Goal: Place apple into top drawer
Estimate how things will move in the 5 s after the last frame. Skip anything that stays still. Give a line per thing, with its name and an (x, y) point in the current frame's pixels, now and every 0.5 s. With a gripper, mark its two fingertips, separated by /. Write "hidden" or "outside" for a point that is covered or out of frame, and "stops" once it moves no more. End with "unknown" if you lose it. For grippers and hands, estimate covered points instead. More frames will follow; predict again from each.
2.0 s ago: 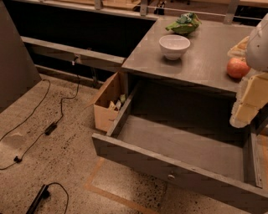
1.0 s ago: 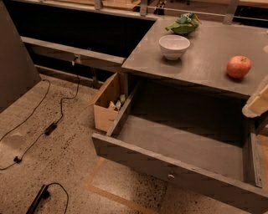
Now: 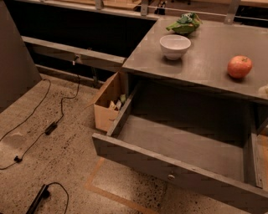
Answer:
red apple: (239, 67) (239, 67) (239, 67) (239, 67) (239, 67) (239, 67) (239, 67) (240, 67) (240, 69) (243, 74) (247, 80)
white robot gripper with cream fingers: (260, 91)/(266, 51) (257, 84)/(266, 54) (250, 83)/(266, 58) (240, 82)/(266, 61) (230, 82)/(266, 64) (223, 80)/(266, 64) (219, 75)/(261, 61) (220, 72)/(251, 61) (225, 71)/(240, 63) (230, 77)/(244, 67) (234, 85)/(247, 71)

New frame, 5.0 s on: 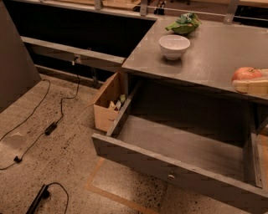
red apple: (247, 80) (243, 87) (239, 101) (227, 115) (211, 127) (198, 128) (187, 130) (181, 130) (176, 131) (172, 133) (168, 135)
white robot gripper with cream fingers: (234, 85)/(247, 71) (231, 92)/(243, 78) (226, 105)/(237, 92) (215, 121)/(225, 107) (201, 133)/(209, 119) (189, 134)/(197, 120) (178, 136)/(186, 122) (172, 136)/(180, 122) (169, 138)/(180, 121) (167, 142)/(181, 119) (165, 145)/(183, 117)

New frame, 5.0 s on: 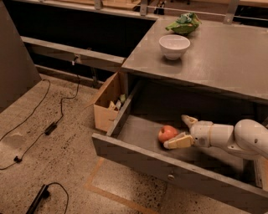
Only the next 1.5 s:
red apple: (168, 135) (162, 135) (168, 137) (172, 139)
white robot gripper with cream fingers: (165, 145)/(183, 117) (170, 135)/(184, 115) (184, 117)/(189, 108) (194, 105)/(195, 102)

